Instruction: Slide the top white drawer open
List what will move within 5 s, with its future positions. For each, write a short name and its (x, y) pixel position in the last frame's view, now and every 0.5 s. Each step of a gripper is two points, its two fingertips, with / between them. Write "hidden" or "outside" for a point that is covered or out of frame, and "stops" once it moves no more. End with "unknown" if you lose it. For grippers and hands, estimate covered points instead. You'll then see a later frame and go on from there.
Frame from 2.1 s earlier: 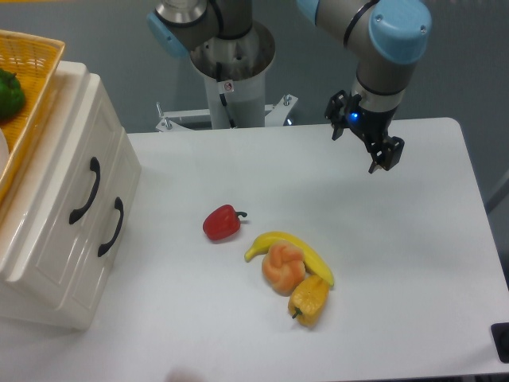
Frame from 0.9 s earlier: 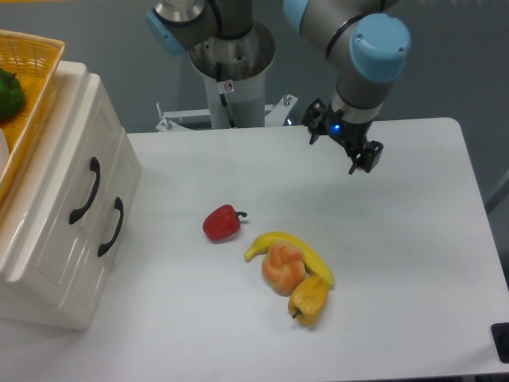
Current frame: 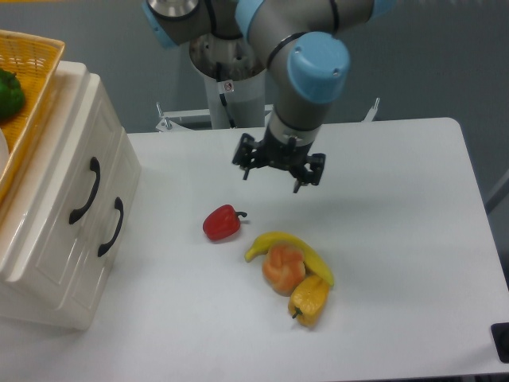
gripper: (292, 188)/(246, 177) (248, 190)/(201, 186) (204, 193)/(156, 190) (178, 207)/(128, 199) (158, 214)/(110, 202) (148, 211)/(99, 198) (144, 208)/(96, 195) (143, 206)/(94, 193) (141, 206)/(93, 193) (138, 205)/(90, 192) (137, 205)/(89, 192)

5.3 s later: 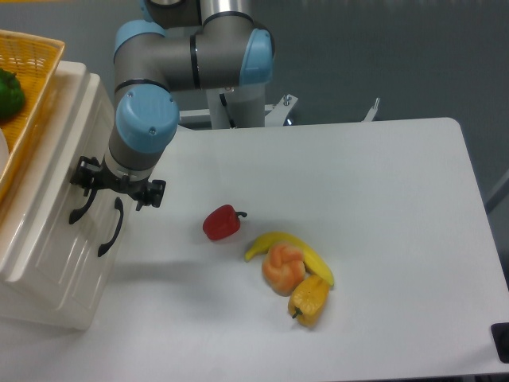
white drawer with black handle: (64, 189) (64, 189) (67, 189) (70, 190) (74, 191) (80, 192) (86, 193) (92, 193) (98, 194) (105, 195) (111, 196)
gripper: (137, 205)/(90, 192) (140, 207)/(93, 193) (145, 207)/(98, 194) (151, 208)/(104, 196) (162, 209)/(115, 196) (176, 213)/(130, 200) (189, 213)/(142, 202) (205, 214)/(158, 204) (218, 215)/(171, 204) (231, 216)/(184, 206) (244, 215)/(197, 206)

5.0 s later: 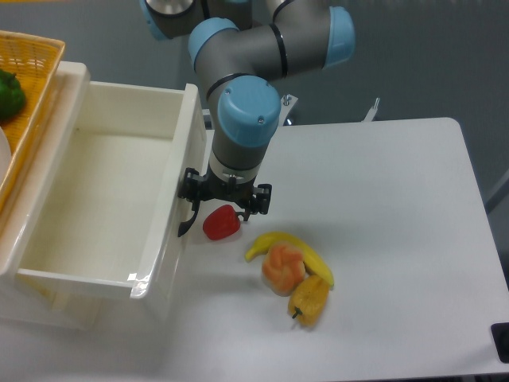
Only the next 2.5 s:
gripper: (244, 215)/(197, 206) (253, 215)/(206, 206) (241, 215)/(194, 205) (237, 213)/(191, 203) (257, 212)/(211, 202) (284, 206)/(240, 190)

